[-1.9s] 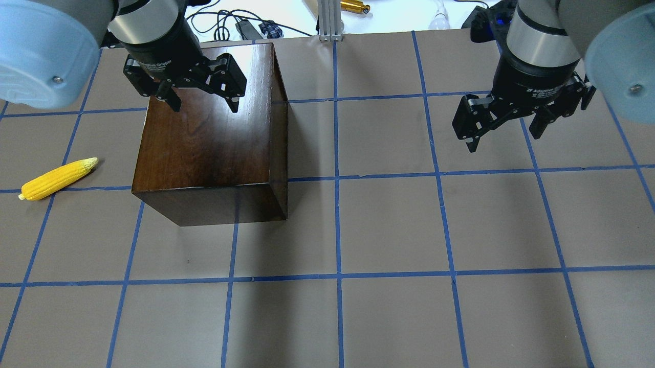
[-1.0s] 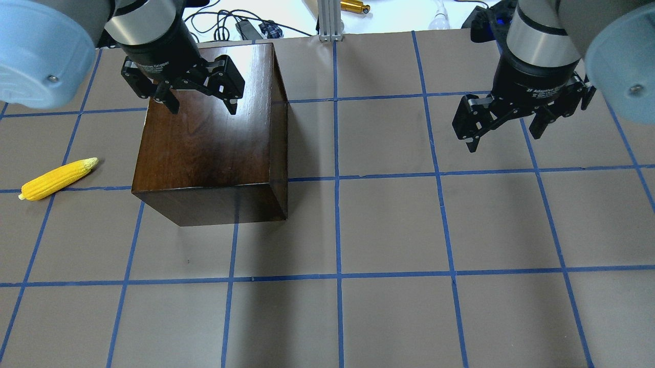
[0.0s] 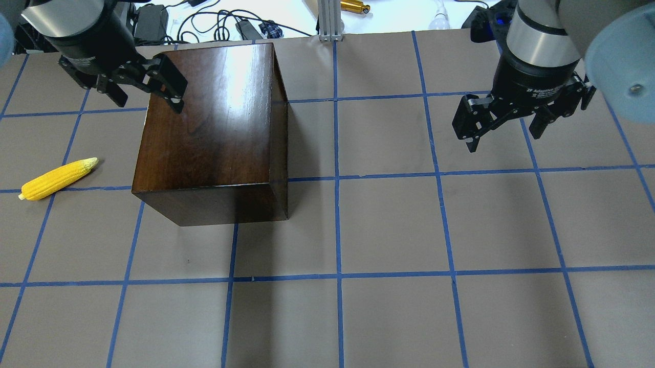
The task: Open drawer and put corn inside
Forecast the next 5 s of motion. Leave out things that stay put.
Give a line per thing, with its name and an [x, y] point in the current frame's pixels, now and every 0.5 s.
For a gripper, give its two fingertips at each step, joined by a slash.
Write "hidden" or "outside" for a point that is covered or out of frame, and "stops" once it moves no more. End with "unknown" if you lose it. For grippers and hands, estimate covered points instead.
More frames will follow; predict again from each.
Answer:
robot's left gripper: [126, 103]/[178, 108] [40, 106]/[91, 106] [26, 126]/[70, 123] [60, 141]/[99, 138] [83, 151]/[117, 143] [104, 153]/[131, 141] [119, 149]/[145, 138] [126, 151]/[152, 140] stops

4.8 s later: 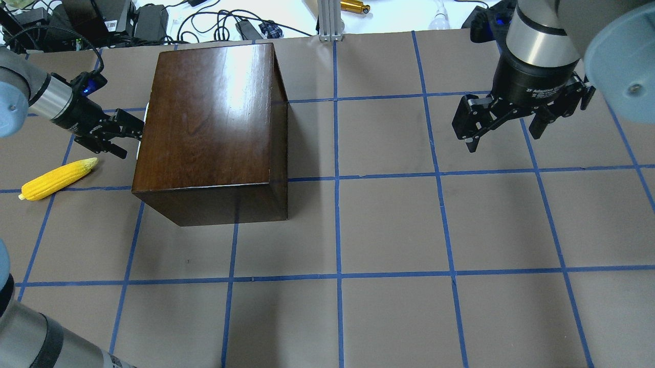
wooden drawer with pale interior: [190, 135] [186, 135] [176, 135] [165, 136] [159, 137] [153, 137] [147, 138] [142, 139] stops
robot's left gripper: [127, 155]/[152, 144] [123, 154]/[149, 143] [114, 156]/[139, 144] [101, 158]/[126, 147] [95, 158]/[121, 147] [84, 160]/[110, 150] [78, 160]/[104, 150] [71, 160]/[99, 152] [68, 161]/[96, 152] [65, 159]/[93, 151] [49, 148]/[79, 140]

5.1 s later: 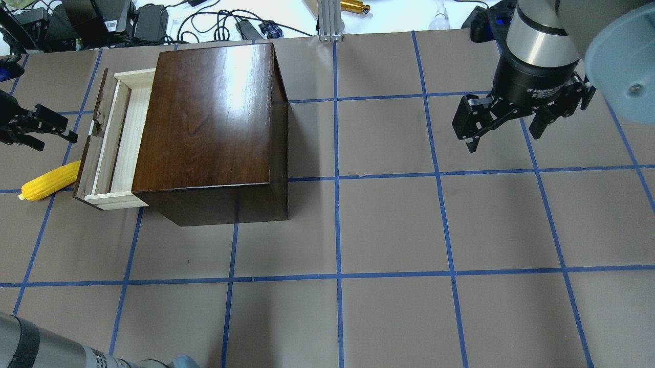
yellow corn cob: [58, 179] [58, 179] [58, 179] [58, 179] [55, 180] [52, 179] [50, 177] [48, 176] [47, 175] [33, 167] [16, 156]
robot's left gripper: [44, 148]/[75, 140] [17, 149]/[52, 149] [12, 160]/[46, 161] [26, 168]/[58, 170] [38, 176]/[69, 177] [46, 181]/[76, 182] [49, 182]/[77, 183] [62, 184]/[68, 184] [64, 183]/[65, 183] [58, 179]/[59, 179] [35, 167]/[37, 167]

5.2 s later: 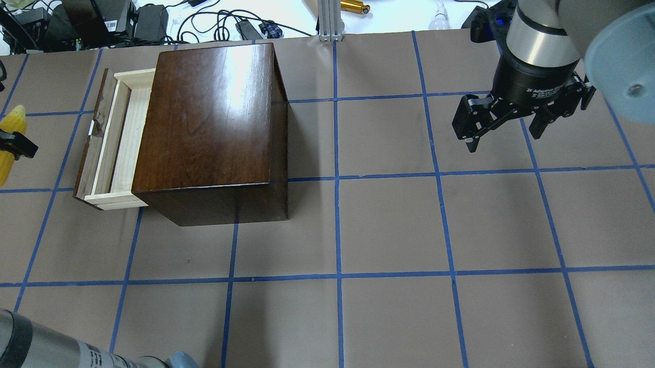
yellow corn cob: [5, 149] [18, 132] [60, 119] [96, 116] [116, 128] [125, 135] stops
robot's left gripper: [24, 161]/[26, 161] [39, 145]/[41, 145] [94, 131]/[96, 131] [114, 129]/[119, 129] [98, 129]/[130, 125] [88, 126]/[129, 121] [65, 124]/[111, 117] [99, 115]/[149, 110] [164, 116]/[215, 116] stops

